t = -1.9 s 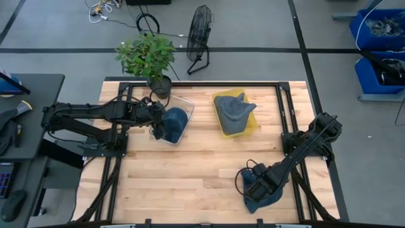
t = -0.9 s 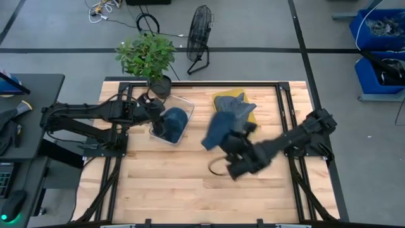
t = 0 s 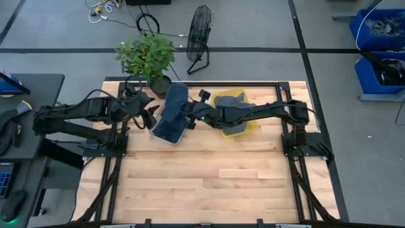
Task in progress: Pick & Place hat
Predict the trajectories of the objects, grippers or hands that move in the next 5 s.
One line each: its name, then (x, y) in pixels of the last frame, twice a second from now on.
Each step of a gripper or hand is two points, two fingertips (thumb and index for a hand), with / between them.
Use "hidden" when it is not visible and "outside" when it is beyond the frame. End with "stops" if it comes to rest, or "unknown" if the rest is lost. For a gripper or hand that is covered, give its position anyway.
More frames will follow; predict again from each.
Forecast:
dark blue beanie hat: (173, 111) (174, 115) (175, 119) (176, 123) (178, 124) (180, 124) (181, 124) (180, 124) stops
clear plastic container: (172, 120) (173, 121) (175, 123) (177, 125) (179, 125) (181, 125) (181, 125) (180, 124) stops
robot's left gripper: (155, 99)/(160, 105) (158, 102)/(162, 108) (166, 110)/(170, 116) (164, 119)/(168, 125) (165, 118)/(169, 123) (168, 119)/(170, 126) (169, 119)/(170, 126) (167, 114)/(169, 121) (182, 116)/(182, 123) (180, 110)/(182, 117) (177, 101)/(180, 107)
robot's right gripper: (186, 102)/(186, 102) (185, 105)/(185, 105) (184, 115)/(184, 114) (183, 123)/(183, 122) (187, 123)/(187, 121) (195, 104)/(196, 103) (187, 104)/(187, 104) (193, 118)/(193, 118) (192, 122)/(192, 122) (201, 127)/(201, 127) (202, 127)/(202, 127)

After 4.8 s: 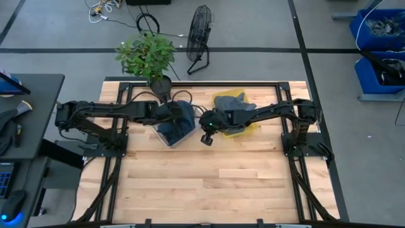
clear plastic container: (177, 123) (177, 124) (178, 126) (179, 127) (179, 127) (178, 126) (177, 125) (177, 125) (177, 125) (180, 124) (185, 124)
robot's left gripper: (181, 109)/(183, 116) (177, 102)/(179, 105) (182, 109)/(182, 109) (182, 111)/(182, 111) (159, 117)/(159, 117) (165, 118)/(165, 118) (172, 112)/(172, 112) (175, 116)/(175, 116) stops
robot's right gripper: (201, 128)/(201, 128) (200, 125)/(200, 125) (201, 120)/(201, 120) (201, 118)/(201, 118) (200, 118)/(200, 118) (198, 118)/(198, 118) (198, 119)/(198, 119) (197, 119)/(197, 119) (187, 115)/(187, 115) (183, 117)/(183, 117) (185, 120)/(185, 120)

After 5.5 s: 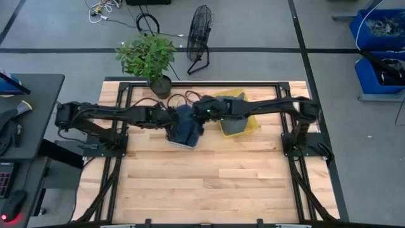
robot's left gripper: (176, 121)/(176, 121) (157, 109)/(157, 109) (151, 116)/(151, 116) (155, 126)/(155, 126) (154, 125)/(154, 125) (154, 126)/(154, 126) stops
robot's right gripper: (189, 117)/(189, 117) (221, 116)/(221, 116) (237, 121)/(237, 121) (246, 125)/(246, 125) (251, 125)/(251, 125) stops

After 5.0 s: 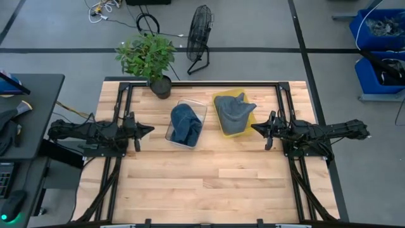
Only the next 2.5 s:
human hand: outside outside outside outside (9, 191)/(22, 192) (3, 201)/(15, 193)

